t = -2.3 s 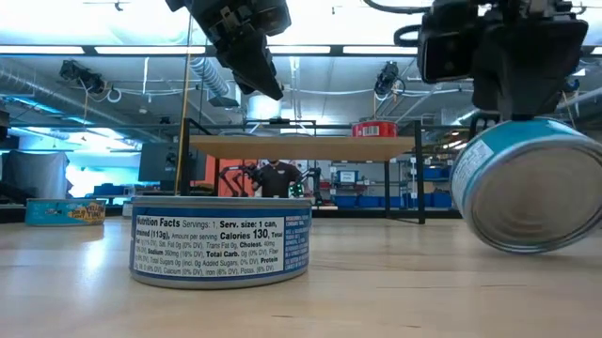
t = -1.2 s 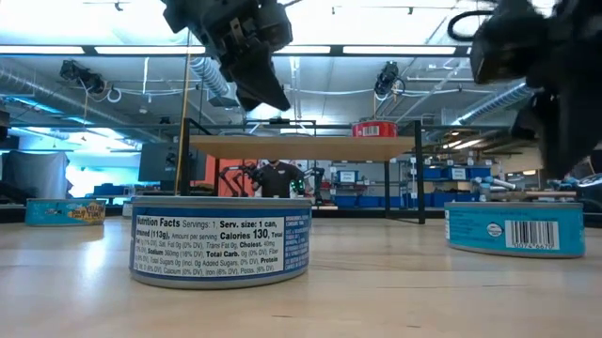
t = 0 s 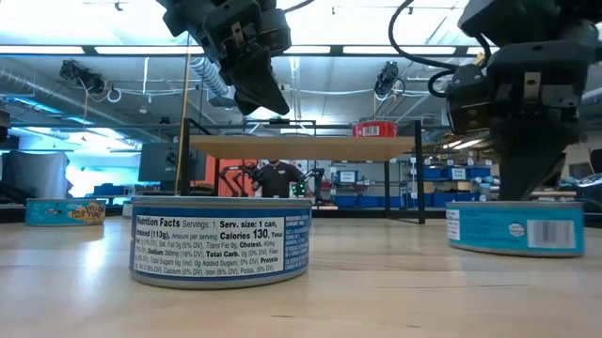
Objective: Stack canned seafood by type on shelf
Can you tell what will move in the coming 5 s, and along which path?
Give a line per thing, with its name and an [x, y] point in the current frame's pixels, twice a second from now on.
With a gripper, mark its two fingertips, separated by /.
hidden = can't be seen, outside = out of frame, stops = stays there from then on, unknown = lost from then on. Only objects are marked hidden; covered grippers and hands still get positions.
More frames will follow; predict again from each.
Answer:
teal tuna can: [515, 228] [431, 190] [419, 162] [426, 181] [414, 209] [408, 223] [408, 225] [396, 225] [385, 209] [378, 192] [364, 190]
robot's left gripper: [286, 110]/[286, 110] [286, 110]/[286, 110] [286, 113]/[286, 113] [287, 118]/[287, 118] [294, 108]/[294, 108] [305, 99]/[305, 92] [357, 159]/[357, 159] [369, 198]/[369, 198] [370, 208]/[370, 208] [370, 208]/[370, 208] [364, 208]/[364, 208]
robot's right gripper: [503, 210]/[503, 211] [437, 155]/[437, 156] [418, 125]/[418, 125] [424, 149]/[424, 149] [398, 141]/[398, 141] [404, 99]/[405, 101] [516, 204]/[516, 205] [439, 219]/[439, 219] [419, 198]/[419, 198] [397, 154]/[397, 155] [370, 146]/[370, 147]

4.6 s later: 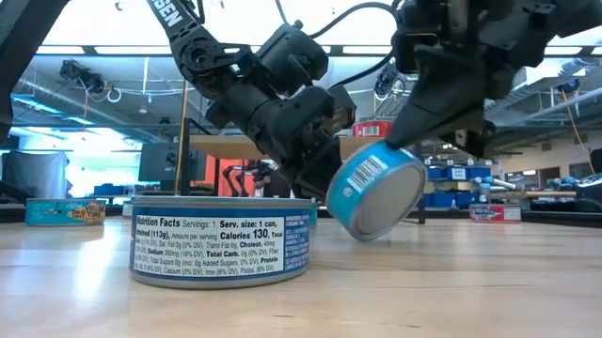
teal tuna can: [376, 190] [361, 190] [345, 215] [343, 220] [344, 209] [344, 191] [341, 177] [340, 192] stops
robot's left gripper: [370, 208]/[370, 208] [359, 207]/[359, 207] [345, 200]/[345, 200] [340, 213]/[340, 213] [344, 214]/[344, 214] [343, 205]/[343, 205] [352, 193]/[352, 193] [357, 183]/[357, 183] [334, 189]/[333, 187] [294, 179]/[285, 168] [294, 188]/[291, 177]
robot's right gripper: [387, 147]/[387, 147] [371, 148]/[371, 148] [371, 157]/[371, 157] [391, 195]/[391, 195] [373, 218]/[374, 218] [362, 163]/[362, 164] [346, 139]/[346, 140] [344, 147]/[344, 148] stops

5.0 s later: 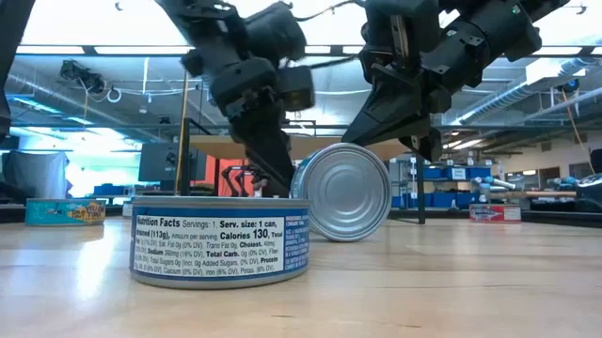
teal tuna can: [340, 192] [319, 192] [308, 192] [308, 192] [315, 192] [325, 193] [332, 188] [323, 164] [305, 130] [294, 119] [297, 121]
robot's left gripper: [294, 188]/[291, 177] [277, 121]/[270, 97] [284, 76]/[293, 33] [277, 99]/[305, 44] [292, 150]/[338, 119] [293, 173]/[336, 153] [317, 180]/[347, 168] [327, 87]/[341, 82] [297, 78]/[303, 83] [298, 108]/[301, 113] [300, 109]/[305, 116]
robot's right gripper: [347, 150]/[347, 151] [357, 163]/[358, 164] [369, 154]/[369, 157] [412, 135]/[411, 139] [430, 90]/[430, 93] [427, 89]/[427, 93] [423, 85]/[423, 88] [419, 82]/[419, 86] [414, 80]/[414, 84] [406, 79]/[407, 82] [404, 77]/[405, 80]

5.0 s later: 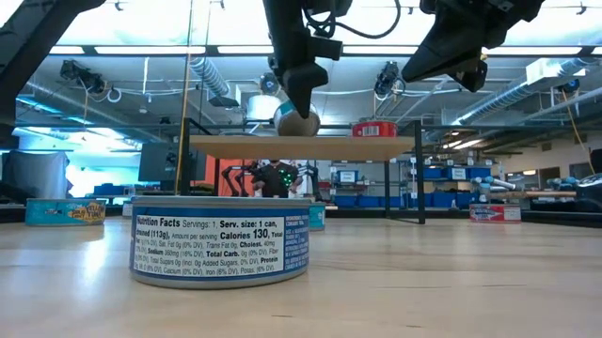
dark blue seafood can: [220, 241] [220, 241] [220, 241] [220, 241] [220, 241] [220, 241] [220, 241] [221, 241] [226, 242] [232, 240] [246, 232]
robot's left gripper: [300, 109]/[305, 116] [307, 117]/[312, 123] [346, 55]/[346, 54] [377, 6]/[377, 5] outside outside [166, 1]/[166, 1] [175, 127]/[175, 120] [209, 208]/[216, 193] [217, 224]/[222, 218] [232, 197]/[232, 197]
robot's right gripper: [404, 77]/[405, 80] [404, 76]/[405, 80] [404, 76]/[405, 80] [414, 68]/[414, 70] [434, 49]/[433, 49] [431, 44]/[431, 46] [420, 55]/[420, 56] [423, 69]/[423, 71] [422, 69]/[422, 70] [418, 63]/[418, 64] [415, 60]/[415, 61]

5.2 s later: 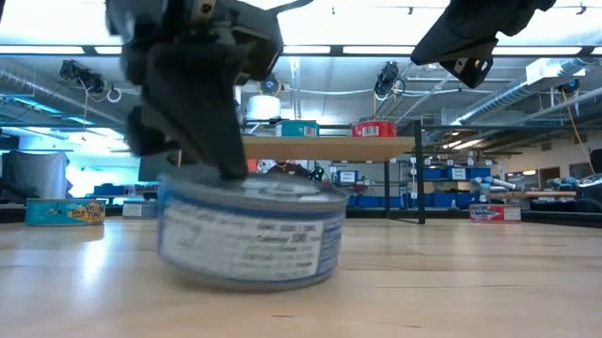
dark blue seafood can: [252, 228] [338, 139] [359, 48] [360, 8] [327, 28] [294, 49] [273, 76] [252, 106] [235, 120] [236, 128] [235, 131]
robot's left gripper: [241, 178]/[241, 178] [304, 129]/[304, 129] [327, 53]/[327, 53] [327, 11]/[327, 11] [275, 23]/[275, 23] [264, 46]/[264, 46] [256, 68]/[256, 68] [232, 96]/[232, 96] [220, 105]/[220, 105] [224, 113]/[224, 113] [221, 113]/[224, 113]
robot's right gripper: [415, 60]/[415, 62] [413, 57]/[413, 58] [416, 55]/[416, 56] [417, 53]/[416, 55] [417, 54]/[416, 56] [415, 55]/[415, 58] [415, 55]/[415, 58] [415, 56]/[415, 58] [409, 60]/[409, 62] [408, 60]/[408, 62] [402, 61]/[402, 63]

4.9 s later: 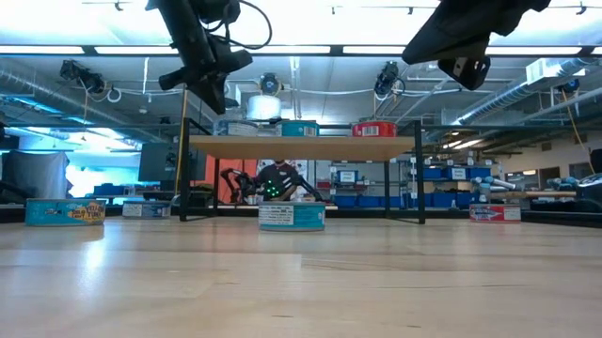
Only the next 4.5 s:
robot's left gripper: [221, 113]/[224, 113] [234, 107]/[238, 105] [252, 93]/[252, 93] [261, 86]/[261, 86] [261, 86]/[261, 86] [265, 86]/[265, 86] [302, 57]/[302, 57] [301, 74]/[302, 73] [320, 49]/[321, 48] [332, 18]/[333, 17]
robot's right gripper: [405, 60]/[405, 62] [393, 66]/[393, 67] [379, 83]/[379, 83] [372, 91]/[372, 91] [368, 98]/[369, 99] [367, 99]/[367, 100] [354, 77]/[355, 77] [347, 61]/[347, 62] [346, 53]/[346, 53] [350, 43]/[351, 43]

